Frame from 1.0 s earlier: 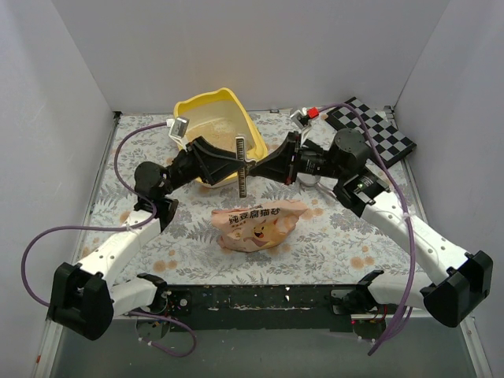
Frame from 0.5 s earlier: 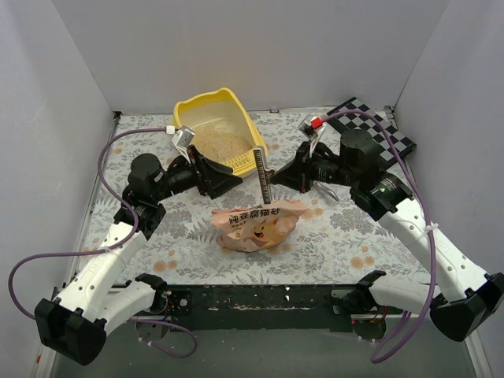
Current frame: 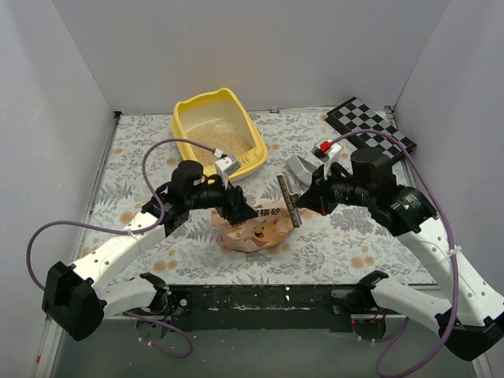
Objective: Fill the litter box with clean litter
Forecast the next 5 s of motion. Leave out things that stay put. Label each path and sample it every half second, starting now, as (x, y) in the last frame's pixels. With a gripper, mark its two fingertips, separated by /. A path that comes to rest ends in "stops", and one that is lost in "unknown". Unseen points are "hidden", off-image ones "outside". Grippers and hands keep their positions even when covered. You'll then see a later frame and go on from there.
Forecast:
long black-and-white bag clip: (290, 200) (284, 199) (276, 196) (270, 193) (269, 196) (268, 199) (267, 200) (270, 210) (270, 213) stops
robot's left gripper: (246, 199)/(257, 212) (245, 209)/(256, 223) (249, 220)/(250, 221) (249, 221)/(250, 222) (248, 221)/(249, 222) (248, 221)/(249, 222) (248, 220)/(249, 222) (248, 220)/(249, 222) stops
robot's right gripper: (297, 200)/(297, 200) (299, 209)/(299, 209) (290, 198)/(290, 198) (276, 191)/(276, 191) (274, 193)/(274, 193) (272, 197)/(272, 197) (270, 195)/(270, 195) (277, 207)/(277, 207) (278, 212)/(278, 212) (279, 213)/(279, 213) (276, 215)/(276, 215)

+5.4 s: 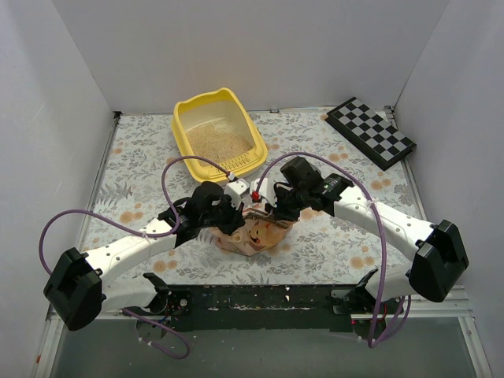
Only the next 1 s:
robot's right gripper: (274, 218)/(274, 215) (275, 224)/(279, 198) (277, 188)/(297, 166)

